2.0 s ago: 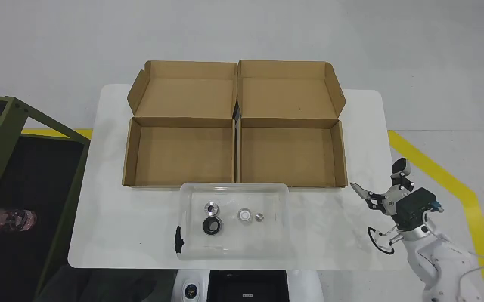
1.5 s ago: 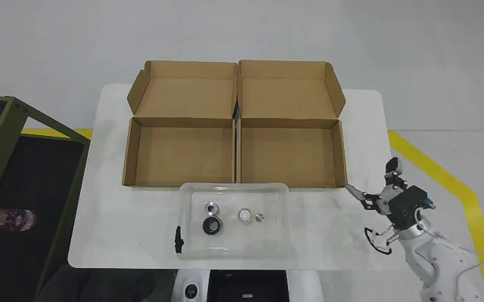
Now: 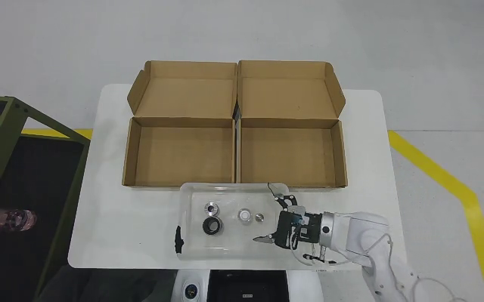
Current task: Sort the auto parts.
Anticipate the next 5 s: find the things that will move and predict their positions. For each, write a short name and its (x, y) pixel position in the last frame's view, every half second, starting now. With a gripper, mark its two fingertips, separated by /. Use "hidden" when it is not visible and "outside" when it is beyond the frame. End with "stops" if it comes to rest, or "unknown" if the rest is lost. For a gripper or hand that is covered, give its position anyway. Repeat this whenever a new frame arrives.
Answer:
white plastic bottle: (245, 216) (245, 216) (245, 216) (246, 216) (248, 215) (268, 201) (312, 165) (311, 152) (295, 144) (279, 136) (266, 130)
robot's right gripper: (254, 242)/(265, 187) (242, 246)/(250, 191) (238, 243)/(244, 197) (235, 222)/(237, 208) (231, 230)/(233, 213) (256, 208)/(261, 190) (310, 167)/(316, 151) (304, 152)/(311, 139) (273, 149)/(281, 137) (263, 132)/(272, 122) (256, 129)/(265, 120)

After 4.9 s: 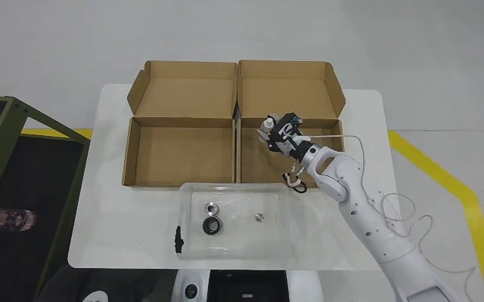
white plastic bottle: (266, 129) (264, 134) (262, 139) stops
small silver-capped vial: (259, 217) (259, 217) (259, 217) (259, 217) (259, 217) (259, 217) (259, 217) (259, 217) (259, 217) (256, 217) (245, 214)
robot's right gripper: (257, 129)/(265, 120) (252, 136)/(260, 126) (247, 146)/(268, 120) (248, 170)/(273, 125) (250, 213)/(263, 158) (245, 241)/(251, 187) (250, 242)/(254, 192) (254, 241)/(256, 193) (254, 227)/(255, 206) (252, 220)/(252, 214) (240, 218)/(240, 211)

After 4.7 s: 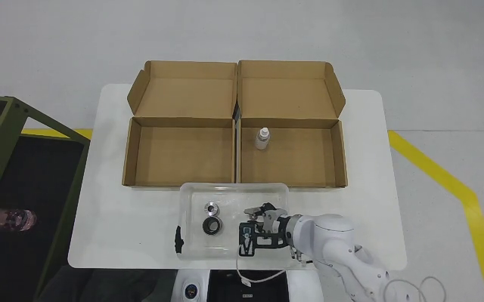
small silver-capped vial: (253, 216) (240, 213) (257, 189) (281, 161) (282, 153) (281, 149) hidden (280, 145) stops
robot's right gripper: (248, 218)/(248, 212) (237, 218)/(238, 212) (255, 194)/(258, 187) (279, 160)/(283, 154) (276, 153)/(279, 147) (276, 148)/(279, 143) (274, 149)/(277, 143) (265, 173)/(286, 131) (252, 205)/(273, 154) (235, 234)/(250, 180) (222, 243)/(232, 191)

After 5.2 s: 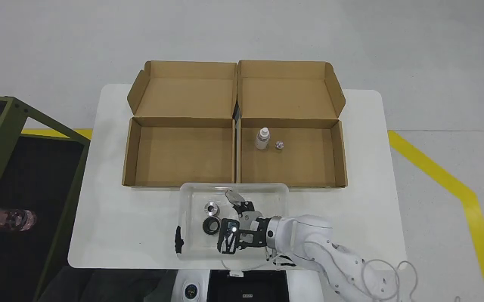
black cylindrical bearing: (213, 226) (213, 226) (212, 227) (210, 229) (209, 230) (209, 230) (206, 228) (211, 218) (222, 193) (222, 168) (216, 153)
robot's right gripper: (219, 246)/(227, 194) (213, 242)/(218, 204) (214, 242)/(216, 215) (210, 245)/(212, 217) (206, 245)/(207, 215) (205, 241)/(205, 216) (201, 242)/(201, 219) (205, 233)/(208, 207) (215, 205)/(221, 180) (212, 181)/(220, 158) (206, 164)/(216, 144)

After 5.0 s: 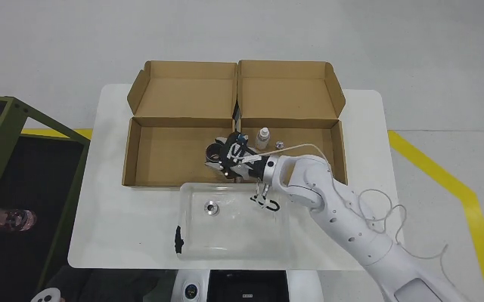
black cylindrical bearing: (216, 153) (211, 143) (213, 142) stops
white handheld controller: (47, 297) (48, 291) (50, 289) (51, 288) (34, 296) hidden hidden hidden hidden hidden hidden
robot's right gripper: (206, 164)/(216, 144) (202, 151)/(212, 132) (203, 147)/(213, 130) (203, 150)/(216, 129) (192, 153)/(204, 128) (189, 200)/(194, 172) (200, 241)/(200, 212) (206, 228)/(208, 199) (208, 221)/(211, 191) (208, 220)/(211, 194) (206, 215)/(207, 201)

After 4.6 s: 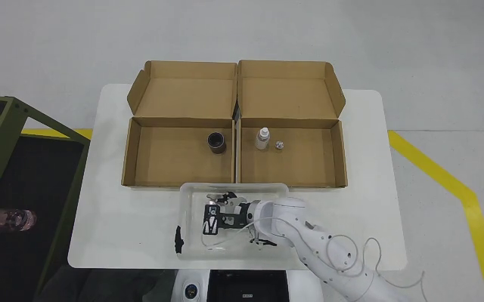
silver metal bushing: (212, 208) (207, 208) (210, 198) (211, 186) (209, 173) hidden hidden hidden hidden (210, 162) (210, 162)
robot's right gripper: (209, 219)/(211, 195) (204, 216)/(205, 202) (198, 218)/(200, 201) (204, 191)/(209, 175) (198, 180)/(203, 164) (200, 166)/(205, 153) (202, 166)/(207, 153) (203, 172)/(210, 150) (190, 169)/(198, 143) (204, 190)/(216, 151) (255, 191)/(276, 148)

